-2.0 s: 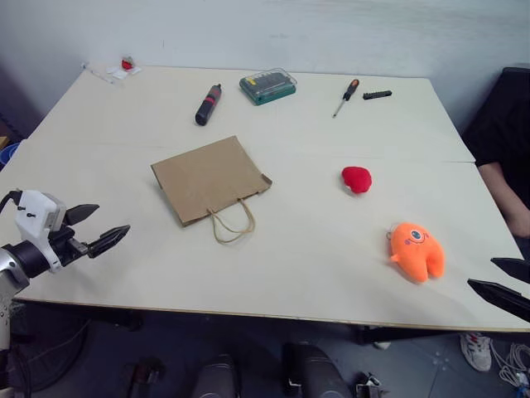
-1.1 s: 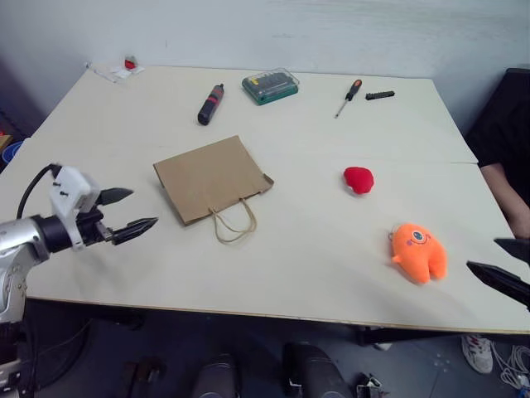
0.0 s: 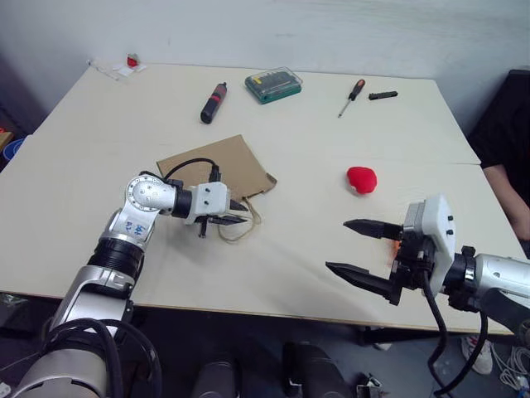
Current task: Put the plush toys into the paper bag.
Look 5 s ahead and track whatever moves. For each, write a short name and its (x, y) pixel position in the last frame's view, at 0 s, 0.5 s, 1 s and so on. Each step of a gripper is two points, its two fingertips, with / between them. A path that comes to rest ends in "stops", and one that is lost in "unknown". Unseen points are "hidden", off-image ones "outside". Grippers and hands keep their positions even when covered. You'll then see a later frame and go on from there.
brown paper bag: (216, 180) (228, 193) (242, 209) (249, 211) (250, 212) (249, 212) (248, 209) (248, 206) (234, 203) (235, 201) (238, 200)
orange plush monster: (421, 250) (419, 250) (417, 248) (417, 248) (419, 250) (416, 248) (412, 246) (402, 238) (282, 200) (258, 201) (256, 201)
left gripper: (248, 210)/(248, 221) (268, 192)/(267, 196) (286, 169)/(287, 172) (286, 132)/(286, 136) (285, 146)/(286, 149) (286, 155)/(287, 158) (286, 151)/(286, 154) (285, 147)/(286, 150) (297, 148)/(298, 151) (306, 148)/(306, 152) (277, 135)/(278, 138)
right gripper: (343, 224)/(325, 264) (316, 226)/(303, 253) (281, 223)/(275, 235) (303, 231)/(295, 238) (392, 253)/(373, 262) (471, 275)/(439, 284) (439, 255)/(423, 261) (407, 234)/(405, 236) (287, 192)/(283, 197) (253, 194)/(250, 199) (315, 194)/(299, 207)

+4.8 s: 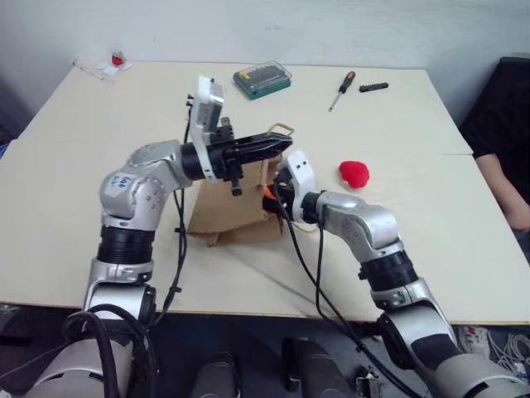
brown paper bag: (236, 201) (242, 199) (229, 197) (228, 197) (227, 197) (228, 195) (231, 197) (231, 199) (229, 198) (244, 188) (276, 163)
orange plush monster: (257, 197) (255, 206) (244, 201) (244, 201) (243, 201) (247, 200) (251, 201) (253, 201) (251, 200) (262, 187) (288, 159)
red plush heart: (354, 173) (363, 177) (349, 173) (323, 174) (298, 175) (266, 178) (257, 176) (249, 174) (247, 173) (251, 165) (278, 149)
left gripper: (291, 138)/(292, 141) (254, 130)/(256, 133) (246, 114)/(248, 117) (248, 117)/(249, 119) (250, 120)/(251, 122) (254, 116)/(256, 119) (254, 114)/(255, 117) (254, 113)/(256, 116) (257, 113)/(259, 116) (253, 99)/(255, 101) (243, 72)/(247, 77)
right gripper: (262, 191)/(256, 202) (395, 198)/(363, 215) (413, 185)/(378, 190) (365, 182)/(341, 189) (316, 180)/(303, 187) (277, 181)/(269, 190) (297, 177)/(279, 188) (316, 187)/(295, 198) (316, 223)/(310, 225) (323, 179)/(320, 181) (368, 108)/(364, 112)

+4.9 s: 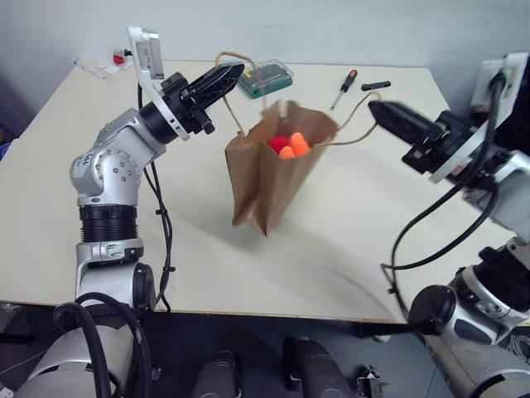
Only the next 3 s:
brown paper bag: (276, 163) (277, 167) (279, 172) (282, 172) (295, 176) (325, 200) (345, 225)
orange plush monster: (288, 158) (287, 164) (285, 171) (286, 172) (286, 169) hidden hidden
red plush heart: (278, 148) (278, 153) (278, 157) (281, 158) (300, 161) (343, 187) (368, 216)
left gripper: (243, 63)/(245, 66) (244, 110)/(254, 124) (245, 156)/(264, 182) (249, 173)/(272, 198) (265, 179)/(280, 191) (293, 197)/(296, 200) (310, 213)/(313, 216)
right gripper: (372, 100)/(369, 104) (352, 141)/(345, 146) (332, 181)/(322, 189) (292, 198)/(288, 202) (310, 202)/(305, 206) (393, 224)/(377, 244) (448, 245)/(420, 281)

